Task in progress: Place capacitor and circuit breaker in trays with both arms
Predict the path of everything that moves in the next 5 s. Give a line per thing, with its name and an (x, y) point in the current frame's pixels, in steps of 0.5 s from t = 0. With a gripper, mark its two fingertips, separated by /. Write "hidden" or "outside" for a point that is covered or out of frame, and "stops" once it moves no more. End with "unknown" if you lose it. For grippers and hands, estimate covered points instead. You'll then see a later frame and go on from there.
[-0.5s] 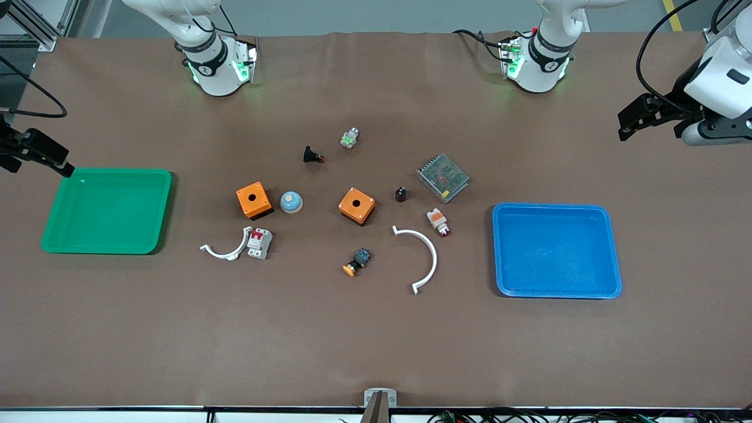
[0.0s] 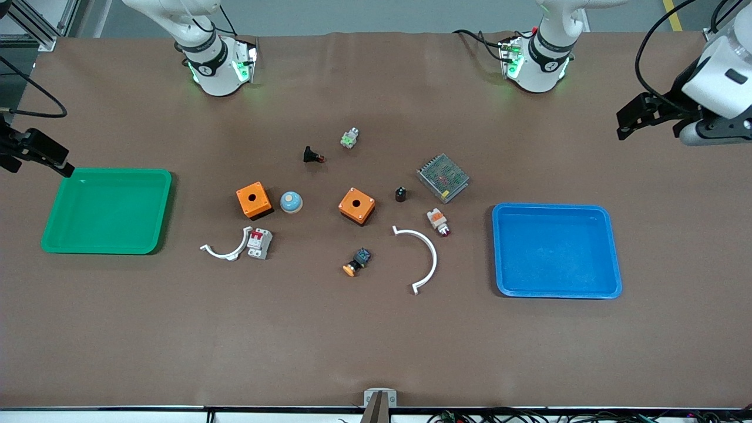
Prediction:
white circuit breaker with red switches: (260, 243) (260, 243) (260, 243) (260, 243) (260, 243) (242, 241) (171, 229) (130, 220) (123, 216) stops
robot's left gripper: (619, 138)/(670, 135) (526, 180)/(568, 181) (437, 195)/(470, 190) (398, 195)/(422, 188) (392, 203)/(414, 196) (389, 199)/(408, 192) (401, 195)/(411, 191) (450, 225)/(461, 220) (539, 245)/(551, 240) (569, 244)/(581, 240) (556, 248)/(567, 245)
robot's right gripper: (20, 168)/(69, 173) (72, 184)/(117, 186) (174, 213)/(212, 218) (234, 229)/(266, 234) (252, 237)/(279, 241) (248, 235)/(261, 237) (169, 220)/(183, 222) (113, 209)/(126, 208) (122, 210)/(135, 209) (96, 209)/(129, 205) (99, 188)/(136, 189)

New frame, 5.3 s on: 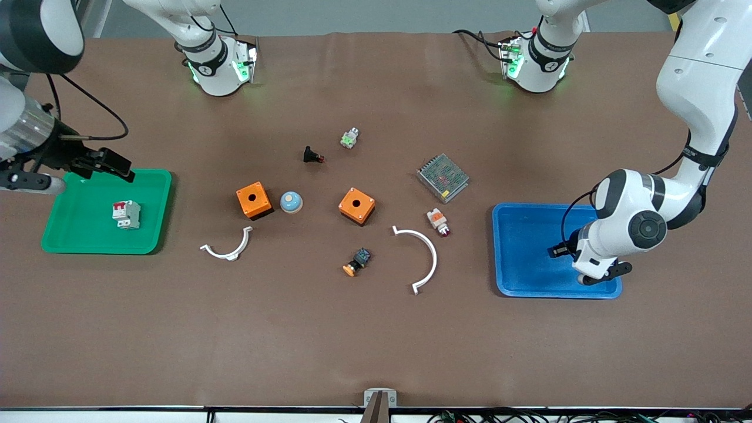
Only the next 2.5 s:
robot's left gripper: (553, 252)/(571, 246) (597, 260)/(635, 249) (638, 207)/(688, 199) (643, 158)/(693, 153) (637, 141)/(686, 136) (632, 135)/(681, 131)
robot's right gripper: (91, 175)/(130, 178) (70, 188)/(111, 192) (58, 181)/(102, 184) (35, 160)/(83, 165) stops

